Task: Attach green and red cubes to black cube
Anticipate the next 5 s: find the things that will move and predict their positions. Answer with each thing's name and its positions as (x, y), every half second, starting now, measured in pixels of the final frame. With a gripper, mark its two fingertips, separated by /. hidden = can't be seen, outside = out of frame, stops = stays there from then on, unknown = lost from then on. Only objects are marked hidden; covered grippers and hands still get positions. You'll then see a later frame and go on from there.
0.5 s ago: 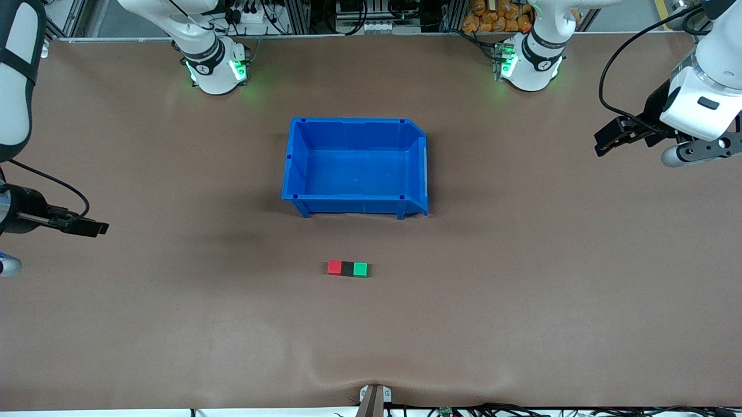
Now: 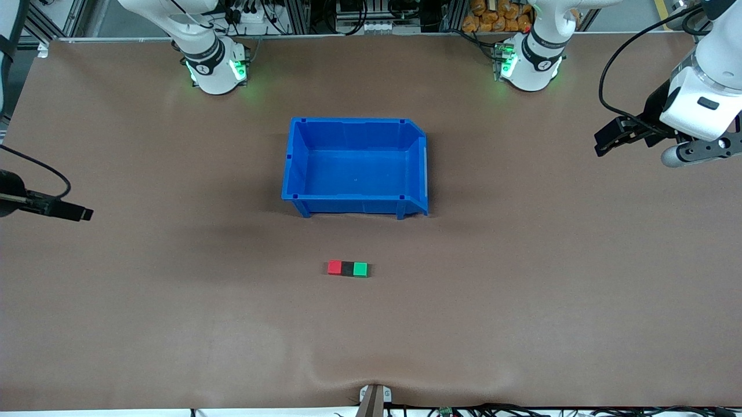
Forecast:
robot's right gripper: (51, 204)/(90, 215) (35, 184)/(77, 193) (22, 156)/(65, 163) (13, 148)/(58, 156) (22, 137)/(67, 144) (29, 131)/(75, 135) (29, 121)/(75, 124) (22, 122)/(72, 124) (13, 121)/(64, 123) stops

